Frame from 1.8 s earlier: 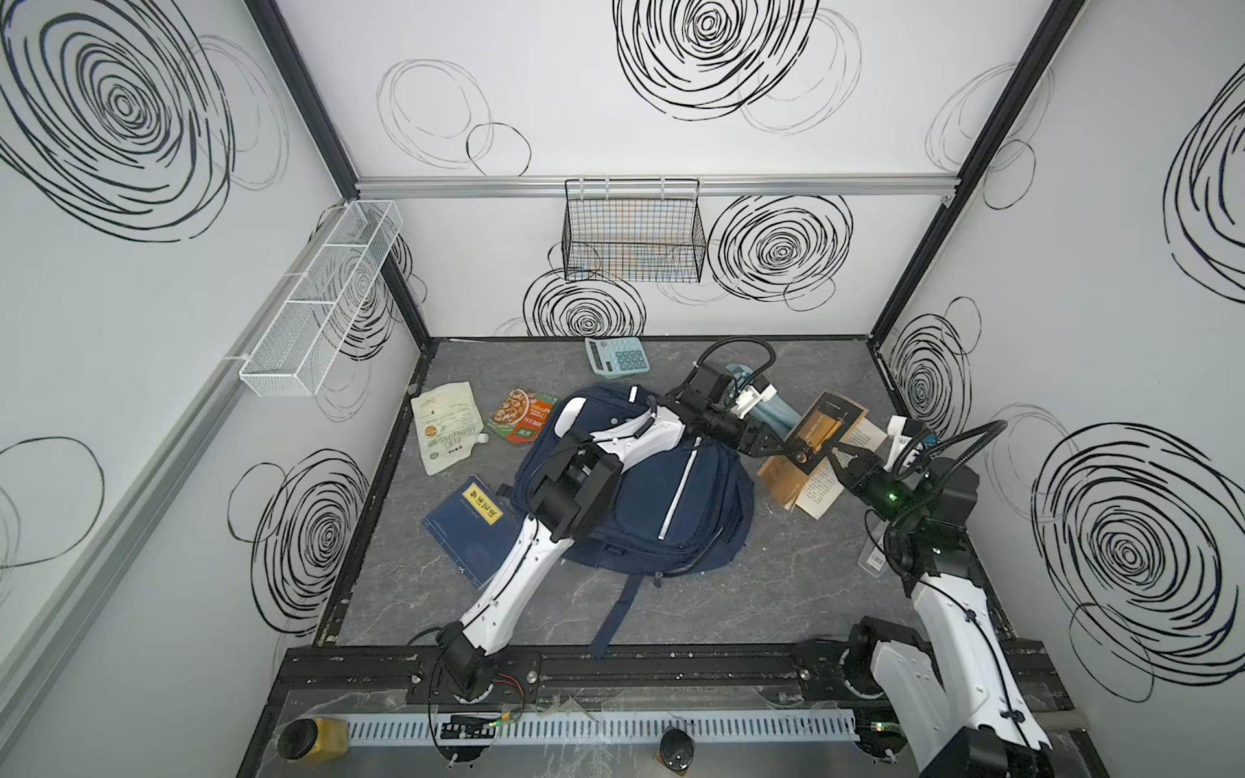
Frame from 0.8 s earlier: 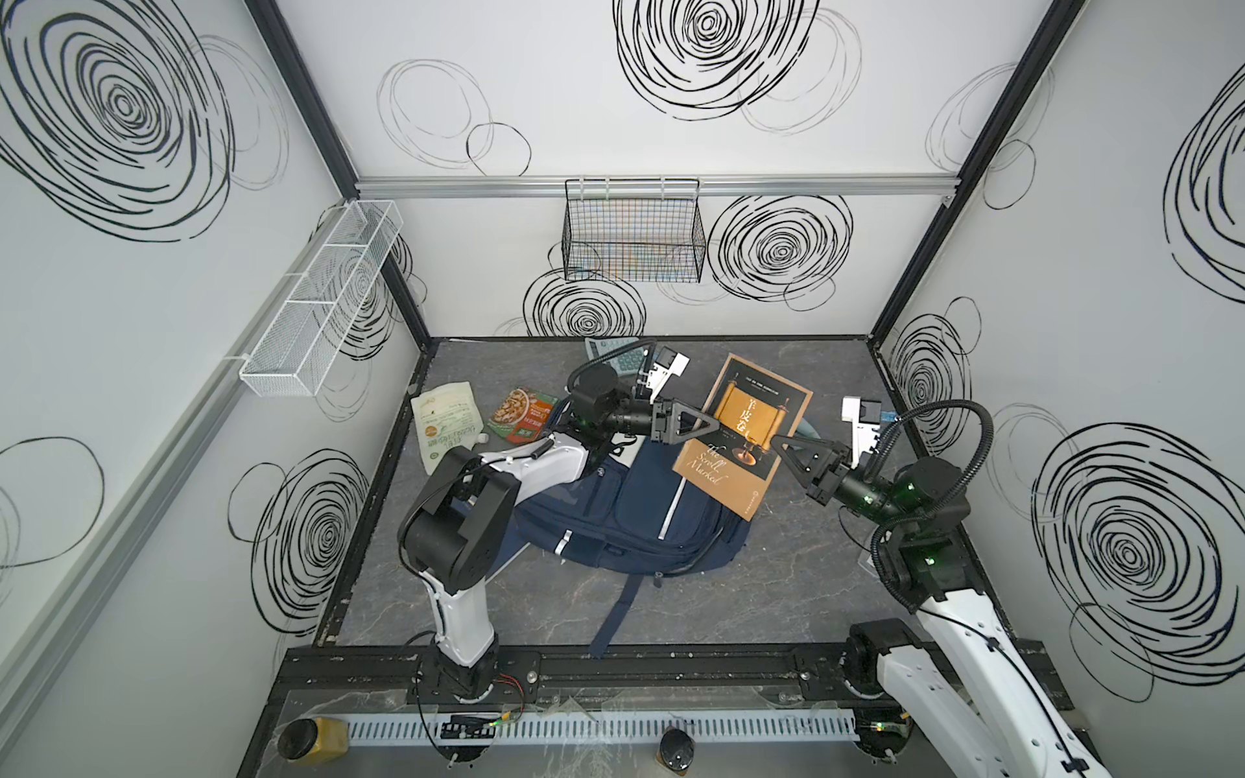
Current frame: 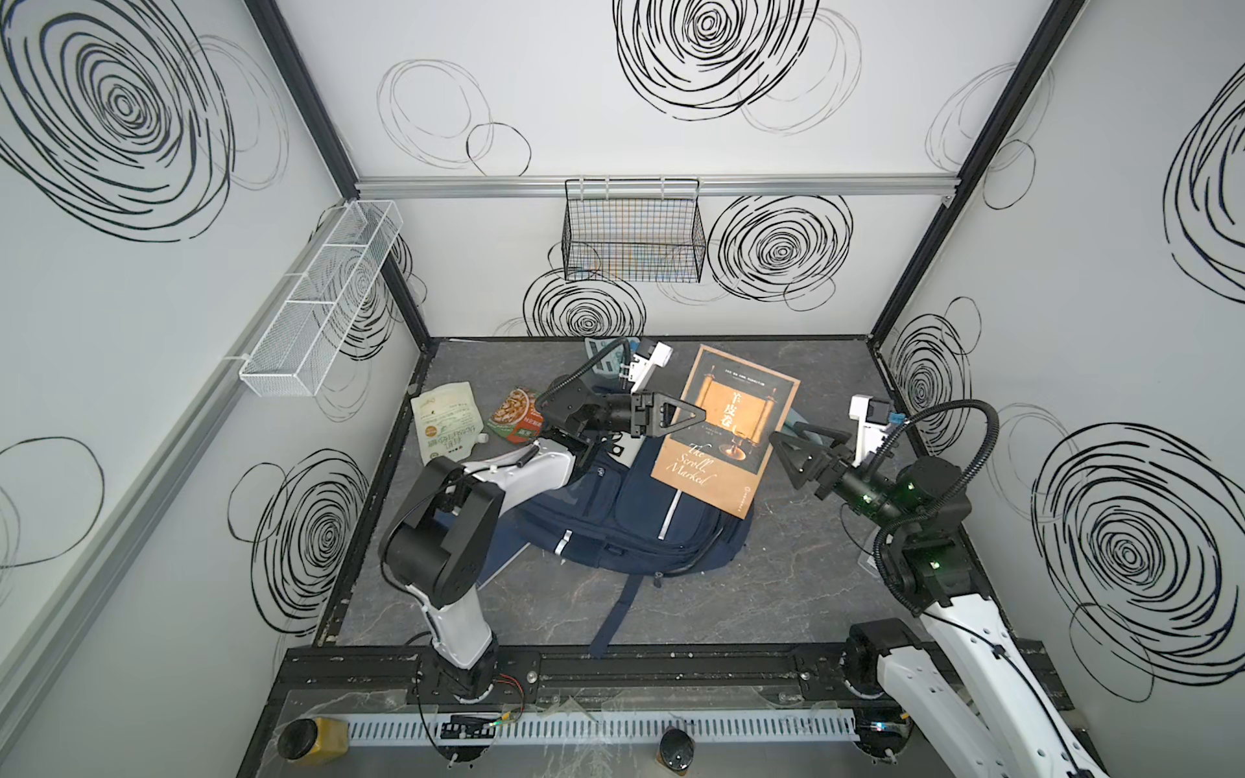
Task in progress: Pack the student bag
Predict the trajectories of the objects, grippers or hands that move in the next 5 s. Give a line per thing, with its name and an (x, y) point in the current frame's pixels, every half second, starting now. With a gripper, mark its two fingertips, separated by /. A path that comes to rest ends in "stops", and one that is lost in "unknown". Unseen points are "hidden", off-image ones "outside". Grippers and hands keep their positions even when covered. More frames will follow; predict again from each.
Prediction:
navy blue backpack: (634, 482) (634, 482) (634, 482) (634, 482) (634, 482) (634, 482) (637, 482) (649, 482) (662, 482) (668, 482) (673, 487)
brown and black book: (726, 430) (729, 434) (729, 445) (731, 455) (772, 447) (813, 438) (844, 431) (835, 430) (825, 428) (787, 449) (753, 471)
left gripper: (706, 414)/(702, 420) (706, 418)/(702, 424) (708, 430)/(704, 436) (710, 440)/(704, 445) (713, 469)/(706, 475) (716, 498)/(707, 505) (714, 517)/(705, 525) (697, 495)/(689, 504) (680, 474)/(673, 483) (675, 457)/(671, 466) (680, 454)/(676, 463)
right gripper: (782, 426)/(770, 440) (741, 457)/(745, 467) (741, 459)/(745, 467) (739, 473)/(741, 480) (772, 461)/(775, 469) (805, 449)/(808, 457) (829, 439)/(833, 447) (821, 439)/(825, 447) (813, 438)/(816, 447) (771, 453)/(775, 463) (737, 469)/(741, 479)

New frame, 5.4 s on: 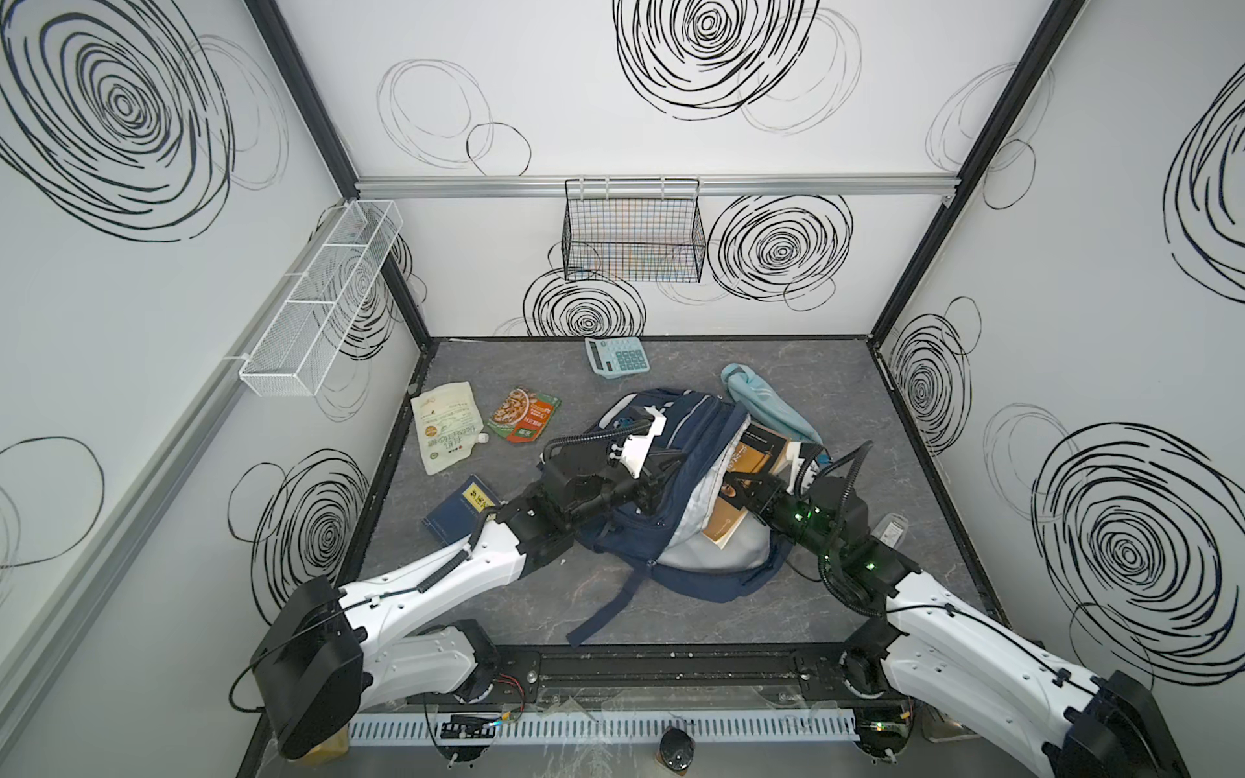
navy blue backpack: (679, 494) (682, 501) (687, 509) (700, 518) (697, 515) (689, 512) (693, 511) (693, 504) (682, 497) stops
left gripper: (685, 457)/(681, 465) (692, 463)/(688, 471) (698, 467)/(694, 475) (705, 475)/(701, 481) (706, 477)/(702, 482) (706, 477)/(702, 482) (704, 465)/(700, 472) (701, 454)/(697, 462) (641, 435)/(640, 452) (520, 407)/(525, 441) (472, 465)/(489, 486)
right gripper: (726, 478)/(729, 488) (712, 486)/(715, 495) (705, 489)/(707, 499) (709, 493)/(711, 503) (706, 488)/(708, 498) (704, 482)/(706, 493) (725, 467)/(722, 489) (751, 458)/(743, 478) (746, 443)/(733, 458) (701, 419)/(688, 435) (540, 488)/(545, 504)

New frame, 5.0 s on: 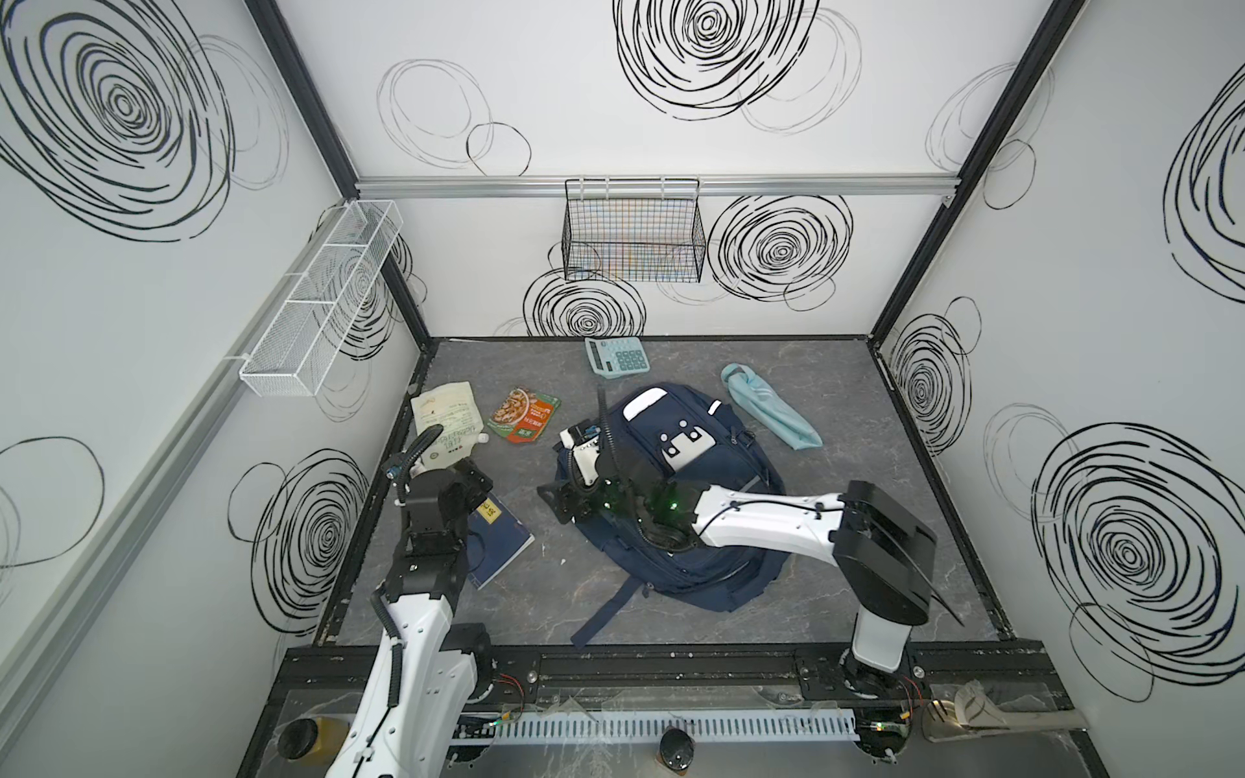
blue book with yellow label: (479, 531) (479, 531) (474, 532) (473, 533) (473, 533) (476, 531) (481, 529) (484, 528) (489, 524) (502, 506) (516, 488)
left gripper: (473, 463)/(490, 484) (459, 498)/(479, 513) (469, 501)/(488, 516) (474, 501)/(493, 517) (470, 493)/(489, 509) (465, 497)/(485, 511) (464, 510)/(483, 521) (467, 511)/(487, 520) (469, 504)/(490, 514) (471, 469)/(490, 486) (473, 434)/(490, 459)
right gripper: (543, 486)/(547, 502) (506, 515)/(517, 533) (506, 524)/(516, 537) (506, 525)/(514, 536) (507, 522)/(515, 535) (505, 520)/(513, 533) (503, 520)/(510, 531) (508, 522)/(514, 531) (514, 520)/(520, 528) (526, 506)/(532, 513) (539, 492)/(545, 498)

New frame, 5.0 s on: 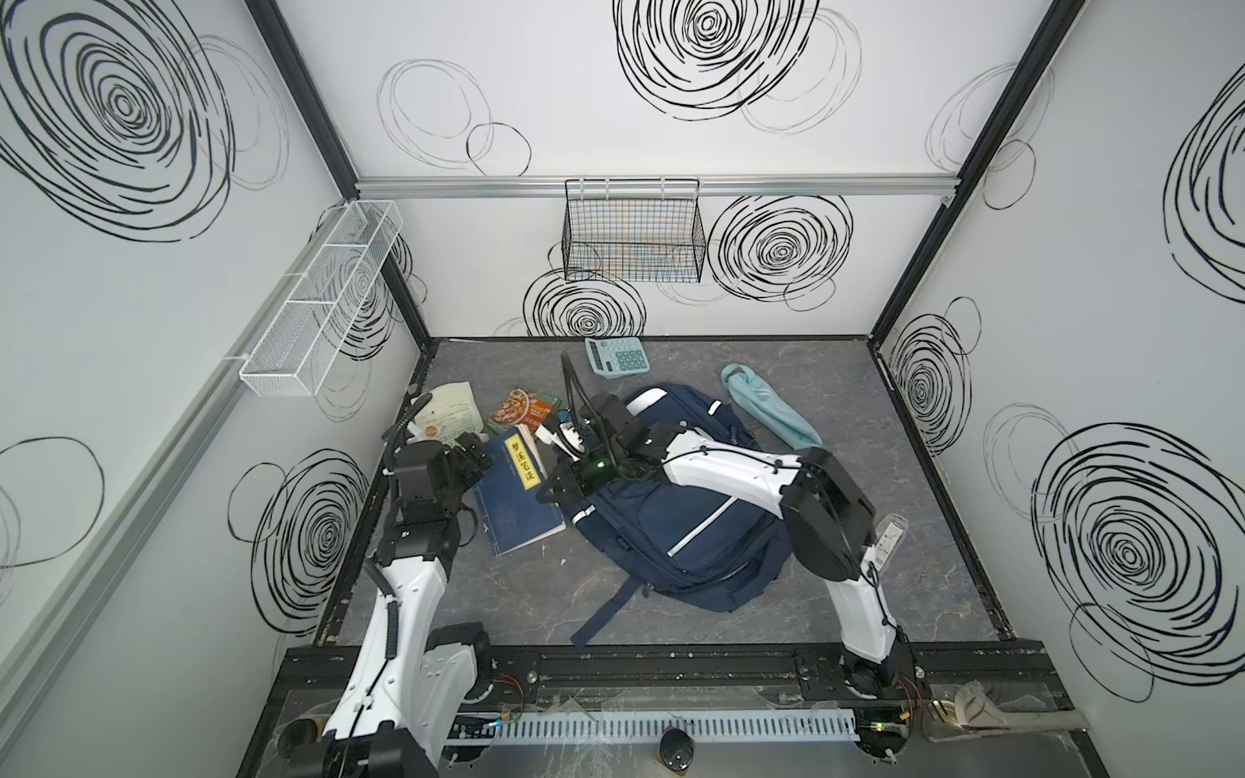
blue book with yellow label: (516, 488) (587, 425) (606, 412) (605, 414) (636, 431) (631, 425) (646, 438) (654, 446) (657, 447) (675, 424) (747, 401)
left gripper: (473, 434)/(490, 459) (537, 418)/(550, 439) (578, 421)/(577, 432) (585, 426)/(581, 433) (612, 443)/(607, 449) (608, 440)/(603, 446) (620, 452)/(614, 458) (625, 463)/(621, 469) (629, 466)/(624, 472) (619, 442)/(626, 457) (654, 478)/(661, 489)
right gripper: (539, 492)/(545, 498) (610, 441)/(615, 448) (631, 431)/(635, 438) (658, 426)/(662, 436) (672, 435)/(675, 450) (702, 416)/(708, 429) (671, 463)/(678, 472) (669, 462)/(673, 470) (666, 468)/(671, 474) (678, 449)/(682, 456) (743, 419)/(747, 428)

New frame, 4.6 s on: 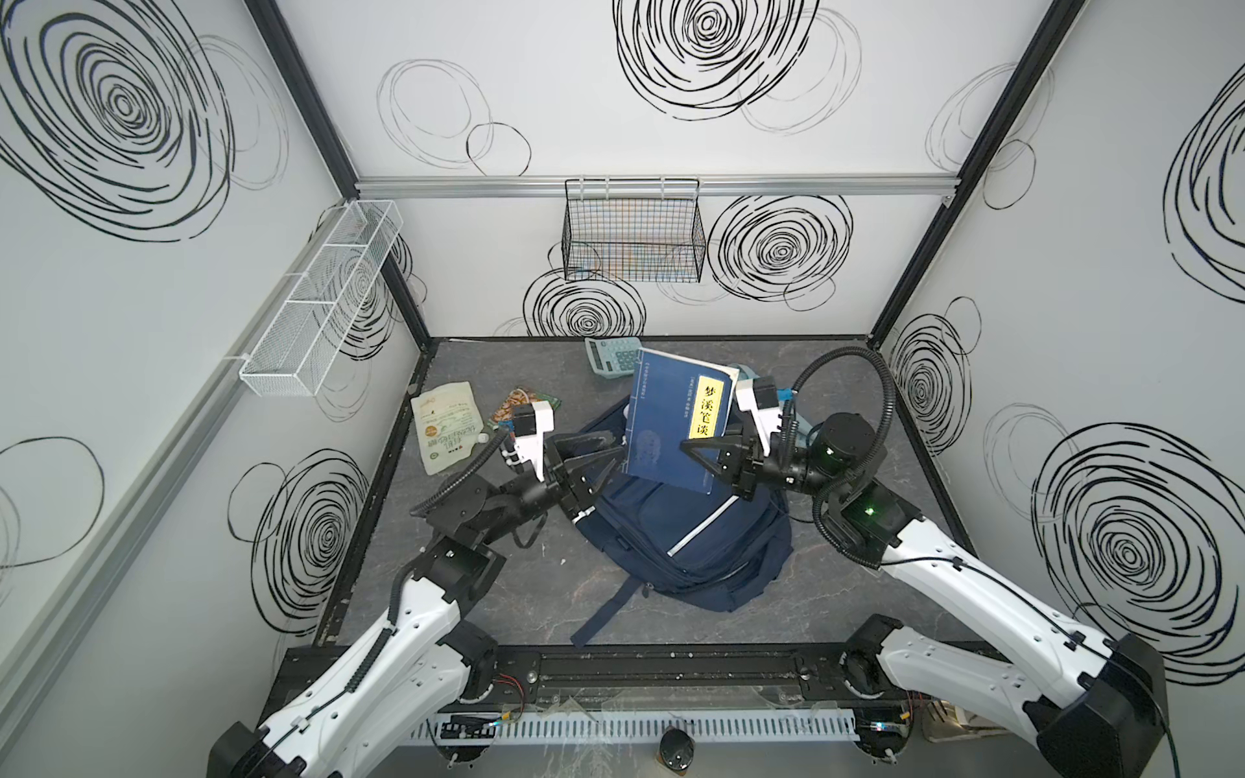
blue book with yellow label: (679, 418) (765, 397) (864, 408) (878, 413) (877, 414) (847, 416) (809, 442) (772, 467) (743, 488) (717, 501) (705, 515)
left gripper: (617, 436)/(626, 453) (663, 488)/(669, 498) (716, 547)/(704, 558) (752, 560)/(743, 568) (749, 548)/(742, 556) (715, 502)/(707, 512) (707, 473)/(701, 482) (701, 449)/(697, 459) stops
right gripper: (681, 443)/(685, 451) (759, 412)/(763, 422) (846, 430)/(852, 438) (858, 430)/(863, 438) (857, 431)/(863, 439) (828, 433)/(834, 441) (797, 454)/(802, 463) (767, 475)/(771, 484) (741, 496)/(745, 504) (715, 506)/(719, 513) (707, 511)/(709, 523)

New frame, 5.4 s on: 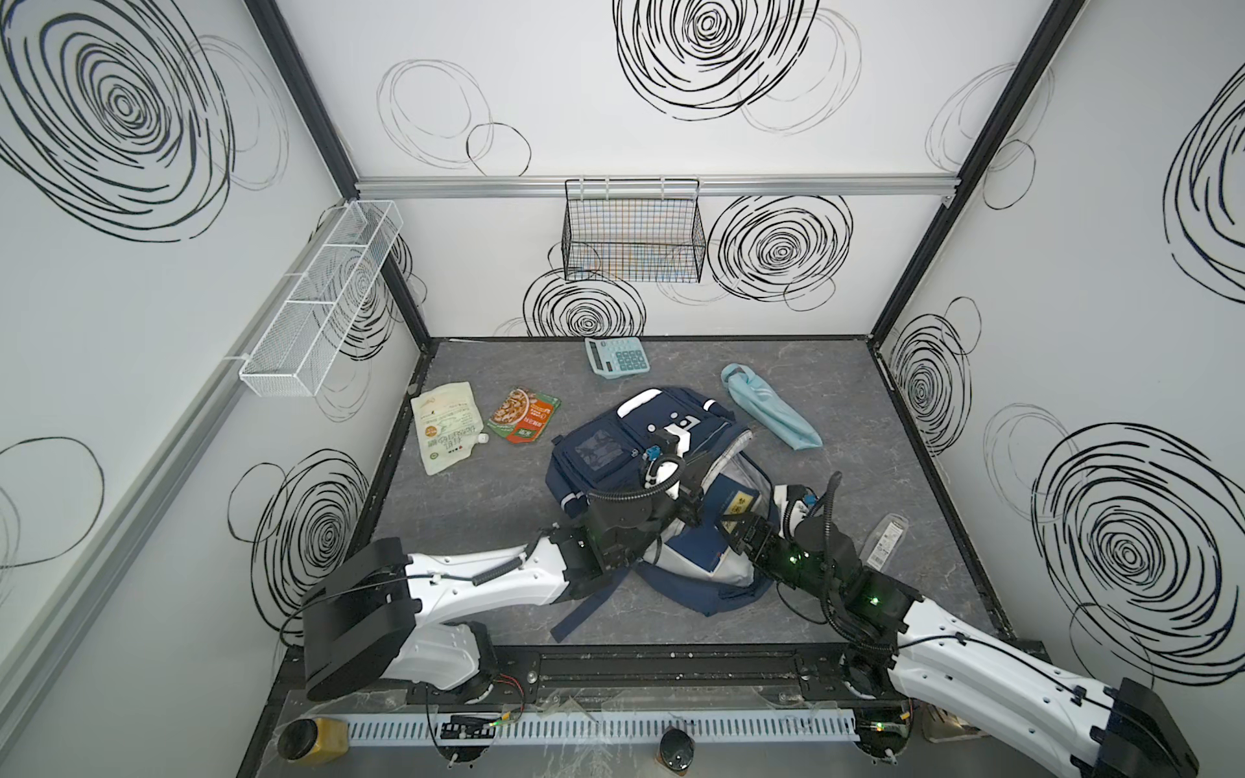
left gripper: (706, 455)/(702, 465) (706, 455)/(702, 465) (708, 457)/(704, 467) (656, 438)/(696, 447) (574, 442)/(611, 440) (521, 451)/(560, 442) (510, 457)/(547, 448) (504, 456)/(541, 448) (522, 462)/(552, 460) (571, 484)/(585, 496) (621, 506)/(619, 533)
right gripper: (724, 515)/(720, 531) (714, 521)/(714, 535) (712, 521)/(712, 535) (753, 506)/(745, 519) (755, 500)/(747, 519) (626, 591)/(636, 609) (620, 598)/(629, 610) (631, 592)/(638, 602) (642, 583)/(648, 593) (661, 564)/(667, 574) (681, 545)/(687, 554)

